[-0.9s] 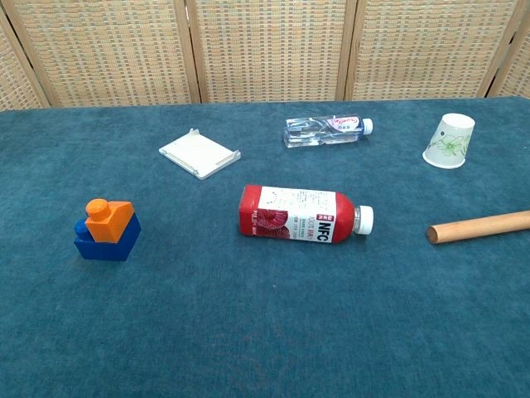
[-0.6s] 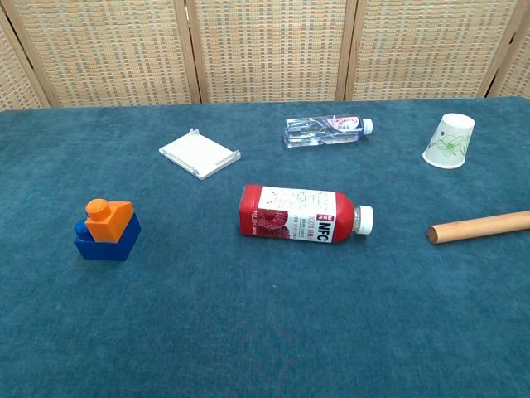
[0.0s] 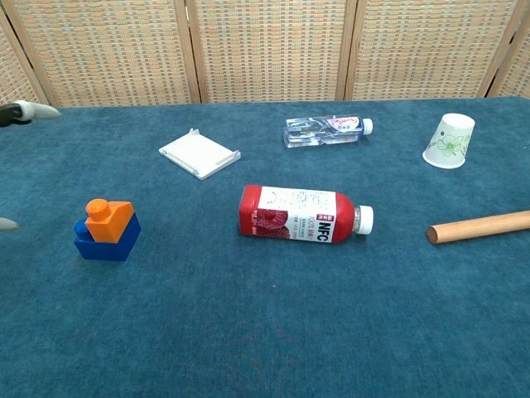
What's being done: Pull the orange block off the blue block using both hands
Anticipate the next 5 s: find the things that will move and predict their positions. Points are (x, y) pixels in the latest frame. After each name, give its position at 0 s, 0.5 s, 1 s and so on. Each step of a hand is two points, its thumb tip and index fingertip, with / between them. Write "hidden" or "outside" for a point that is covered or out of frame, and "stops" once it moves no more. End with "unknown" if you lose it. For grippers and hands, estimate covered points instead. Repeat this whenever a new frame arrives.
orange block: (109, 221) (109, 221) (109, 221) (107, 216) (99, 186) (74, 134) (60, 69) (101, 13) (187, 27) (218, 36) (222, 30)
blue block: (108, 236) (108, 236) (108, 236) (104, 232) (113, 206) (103, 156) (111, 80) (160, 15) (241, 29) (268, 38) (275, 34)
left robot hand: (18, 226)/(60, 115) (87, 237)/(123, 164) (103, 240)/(134, 179) (102, 229)/(116, 196) (93, 192)/(97, 170) (67, 136)/(65, 119) (54, 64)/(58, 58) (88, 2)/(109, 7) (179, 15)/(193, 24) (209, 26)/(220, 34) (213, 18)/(224, 28)
right robot hand: outside outside outside outside outside outside outside outside (469, 59)/(471, 0) (381, 62)/(359, 0) (312, 75)/(288, 0)

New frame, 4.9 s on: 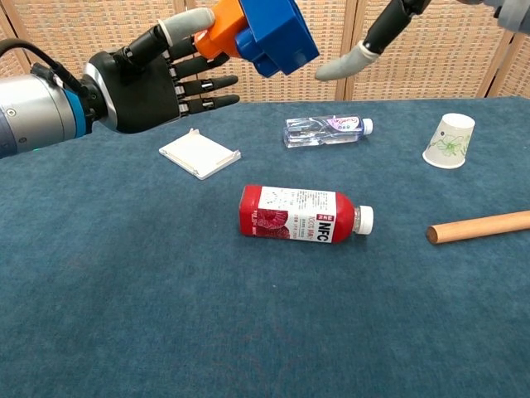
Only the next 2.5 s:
orange block: (222, 30) (221, 31) (218, 34) (190, 40) (114, 80) (93, 163)
blue block: (276, 33) (274, 35) (277, 34) (306, 18) (369, 89) (382, 182)
left robot hand: (213, 17)/(224, 27) (214, 19)/(224, 29) (209, 23)/(219, 32) (170, 29)/(181, 36) (101, 72)/(100, 61) (60, 139)/(73, 119)
right robot hand: (316, 76)/(290, 0) (300, 71)/(278, 2) (292, 61)/(273, 3) (323, 37)/(302, 0) (386, 116)/(353, 60) (412, 162)/(356, 75)

